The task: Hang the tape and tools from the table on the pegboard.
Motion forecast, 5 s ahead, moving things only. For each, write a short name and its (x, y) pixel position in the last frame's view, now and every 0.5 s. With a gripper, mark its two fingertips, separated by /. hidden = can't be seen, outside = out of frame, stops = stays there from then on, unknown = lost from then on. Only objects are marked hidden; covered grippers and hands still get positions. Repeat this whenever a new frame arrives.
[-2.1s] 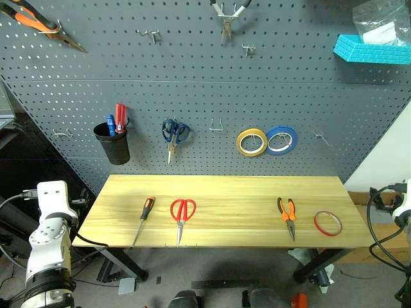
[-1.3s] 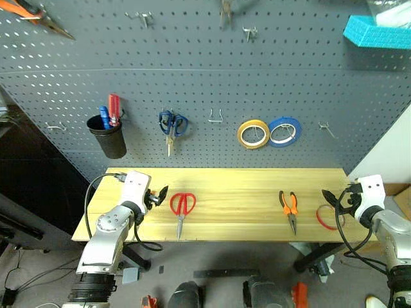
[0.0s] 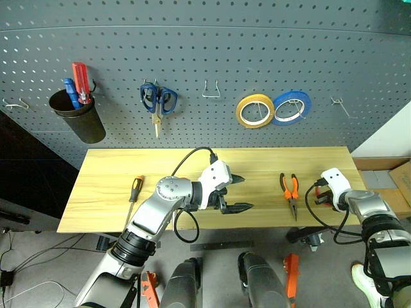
red tape roll: (331, 194) (350, 163) (350, 118) (333, 104) (321, 106) (323, 106) (321, 107) (316, 107) (321, 109) (325, 111) (328, 112)
orange and black pliers: (291, 194) (288, 191) (285, 189) (284, 189) (284, 189) (285, 188) (279, 182) (254, 149) (220, 77) (199, 30) (204, 54)
black and orange screwdriver: (133, 201) (129, 204) (125, 206) (125, 206) (125, 206) (125, 206) (127, 206) hidden (127, 205) (130, 203) (132, 202)
left gripper: (245, 179)/(254, 205) (256, 162)/(266, 189) (263, 145)/(275, 172) (249, 140)/(261, 165) (226, 141)/(237, 164) (219, 148)/(229, 171) (212, 146)/(223, 168) (183, 141)/(199, 159) (157, 127)/(180, 142) (156, 118)/(180, 132) (170, 105)/(194, 120)
right gripper: (315, 201)/(334, 191) (337, 178)/(345, 174) (341, 134)/(347, 133) (313, 141)/(327, 137) (282, 174)/(306, 167) (276, 188)/(296, 185) (274, 181)/(284, 180) (251, 151)/(259, 150) (217, 89)/(225, 87) (196, 46)/(206, 44) (201, 68)/(209, 66)

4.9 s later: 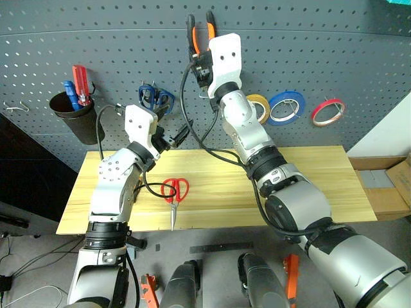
orange and black pliers: (204, 49) (208, 77) (207, 80) (206, 81) (207, 82) stops
red-handled scissors: (174, 199) (174, 199) (174, 199) (174, 199) (174, 199) (174, 198) (173, 190) (168, 159) (163, 128) (155, 114) (157, 110)
left gripper: (170, 105)/(193, 119) (171, 108)/(195, 122) (168, 142)/(191, 151) (163, 183)/(186, 186) (162, 202)/(181, 203) (166, 203)/(176, 204) (167, 197)/(172, 198) (161, 170)/(166, 171) (155, 142)/(160, 144) (137, 147)/(157, 152) (116, 193)/(137, 196)
right gripper: (200, 63)/(209, 61) (204, 87)/(212, 86) (196, 123)/(215, 112) (195, 167)/(212, 146) (196, 187)/(211, 161) (198, 191)/(212, 164) (200, 191)/(214, 162) (200, 178)/(214, 147) (199, 165)/(214, 133) (195, 171)/(210, 142) (184, 199)/(200, 180)

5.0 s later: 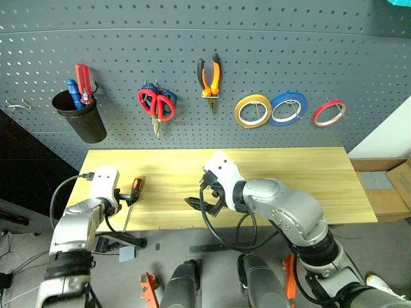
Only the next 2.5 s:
black and orange screwdriver: (132, 202) (127, 194) (122, 184) (93, 103) (37, 35) (58, 92)
left gripper: (116, 193)/(137, 196) (119, 183)/(136, 184) (118, 173)/(127, 173) (89, 96)/(99, 96) (18, 18)/(37, 15) (40, 65)/(66, 59)
right gripper: (184, 199)/(200, 180) (178, 193)/(193, 166) (173, 186)/(187, 152) (171, 162)/(187, 123) (167, 148)/(184, 110) (164, 142)/(180, 102)

